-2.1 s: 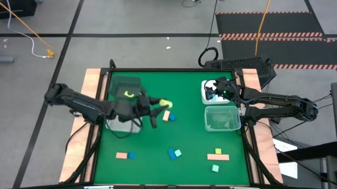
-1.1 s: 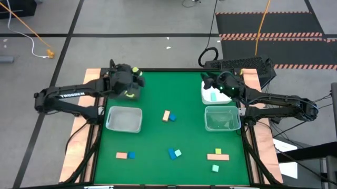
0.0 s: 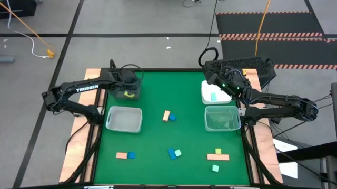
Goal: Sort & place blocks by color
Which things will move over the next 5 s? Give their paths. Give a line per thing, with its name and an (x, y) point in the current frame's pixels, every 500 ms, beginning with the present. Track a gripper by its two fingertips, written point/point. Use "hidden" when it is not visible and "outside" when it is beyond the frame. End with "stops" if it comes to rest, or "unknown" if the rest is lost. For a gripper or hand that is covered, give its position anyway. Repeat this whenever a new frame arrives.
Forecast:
long pink block: (218, 157) (218, 157) (218, 157) (218, 157) (218, 157) (218, 157) (218, 157) (218, 157) (216, 153) (212, 147) (209, 141)
robot's left gripper: (124, 85)/(128, 86) (122, 85)/(130, 87) (130, 84)/(137, 85) (158, 80)/(161, 81) (166, 83)/(167, 86) (168, 92)/(169, 95) (168, 98)/(169, 101) (167, 102)/(168, 105) stops
robot's right gripper: (203, 67)/(206, 67) (200, 71)/(204, 69) (198, 72)/(202, 67) (201, 97)/(205, 91) (208, 119)/(209, 111) (220, 144)/(218, 135) (227, 161)/(226, 151) (224, 165)/(224, 155) (224, 162)/(224, 152) (225, 161)/(225, 157) (215, 154)/(215, 150)

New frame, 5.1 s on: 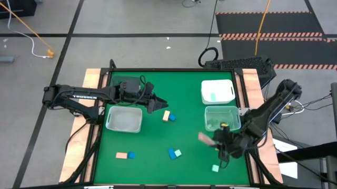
long pink block: (208, 140) (212, 115) (219, 114) (217, 120) stops
robot's left gripper: (167, 103)/(168, 106) (167, 102)/(168, 104) (169, 100)/(169, 103) (169, 101)/(169, 104) (168, 106)/(168, 109) (143, 146)/(143, 148) (120, 155)/(120, 161) (119, 163)/(116, 171) (122, 154)/(121, 162) (124, 152)/(122, 160) (124, 151)/(123, 159)
robot's right gripper: (211, 146)/(211, 142) (214, 117)/(216, 114) (224, 120)/(226, 117) (225, 125)/(229, 119) (213, 129)/(216, 123) (202, 127)/(204, 121) (198, 124)/(200, 117) (197, 120)/(199, 114) (196, 116)/(198, 110) stops

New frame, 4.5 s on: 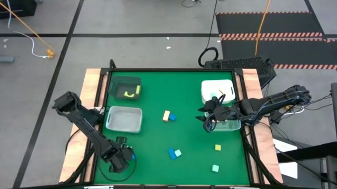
short pink block: hidden hidden hidden (133, 145) (153, 111) (162, 86) (167, 83) (169, 81) (169, 81) stops
robot's left gripper: (124, 152)/(122, 160) (124, 151)/(123, 159) (122, 156)/(122, 161) (133, 144)/(133, 149) (153, 108)/(155, 111) (160, 80)/(162, 82) (165, 80)/(168, 81) (168, 80)/(170, 80) (167, 78)/(169, 79) (168, 81)/(171, 82) (169, 83)/(171, 83)
robot's right gripper: (195, 116)/(198, 110) (195, 116)/(198, 110) (195, 116)/(198, 110) (192, 111)/(194, 105) (189, 95)/(193, 91) (179, 93)/(181, 89) (168, 98)/(170, 91) (170, 90)/(174, 83) (173, 86)/(178, 80) (172, 87)/(177, 81) (172, 86)/(174, 84)

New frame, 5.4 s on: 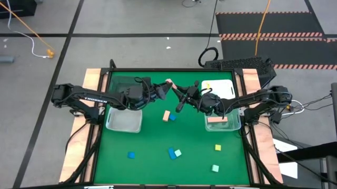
short pink block: (171, 84) hidden hidden hidden (224, 126) stops
short pink block: (166, 116) (166, 116) (166, 116) (166, 116) (166, 116) (167, 116) (167, 115) (166, 114) (169, 110) (171, 108) (174, 106)
robot's left gripper: (169, 83)/(172, 84) (170, 85)/(174, 86) (170, 92)/(174, 95) (160, 102)/(165, 105) (162, 111)/(167, 114) (162, 112)/(167, 116) (164, 112)/(168, 115) (162, 112)/(165, 114) (169, 108)/(172, 109) (174, 102)/(176, 104) (175, 105)/(177, 110)
robot's right gripper: (173, 87)/(174, 85) (197, 97)/(198, 96) (222, 120)/(223, 119) (226, 121)/(228, 119) (224, 122)/(229, 117) (222, 121)/(228, 116) (218, 120)/(224, 115) (217, 122)/(223, 117) (215, 121)/(221, 117) (209, 123)/(214, 119) (193, 114)/(195, 111)

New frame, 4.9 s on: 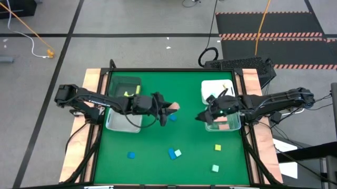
short pink block: (173, 107) (175, 105) (173, 109) (172, 110) (171, 111) (173, 111) (186, 114) (207, 122) (216, 126) (213, 125) (212, 125)
robot's left gripper: (175, 106)/(176, 110) (177, 102)/(178, 107) (175, 108)/(176, 113) (173, 107)/(174, 112) (172, 109)/(173, 114) (173, 106)/(174, 116) (172, 105)/(175, 114) (167, 108)/(170, 115) (166, 109)/(169, 115) (166, 109)/(169, 115) (169, 109)/(171, 117)
robot's right gripper: (195, 118)/(197, 115) (187, 110)/(187, 108) (177, 107)/(178, 107) (170, 111)/(171, 112) (169, 111)/(170, 112) (170, 112)/(170, 113) (185, 111)/(187, 111) (208, 124)/(211, 124) (223, 124)/(226, 123) (221, 121)/(227, 120) (208, 116)/(212, 115)

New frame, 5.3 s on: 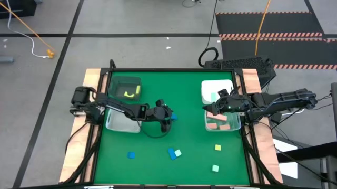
blue cube: (173, 118) (173, 117) (173, 117) (174, 116) (176, 115) (176, 107) (171, 104) (153, 109) (137, 113) hidden hidden
robot's left gripper: (172, 112)/(174, 119) (172, 112)/(175, 118) (171, 115)/(173, 120) (172, 114)/(174, 119) (175, 114)/(177, 119) (177, 104)/(179, 110) (170, 101)/(172, 107) (154, 109)/(155, 115) (126, 113)/(128, 118) (123, 115)/(126, 121) (123, 115)/(126, 120)
robot's right gripper: (203, 107)/(207, 106) (201, 107)/(204, 105) (197, 108)/(199, 108) (197, 106)/(197, 105) (198, 103)/(198, 103) (199, 99)/(198, 98) (196, 101)/(195, 99) stops

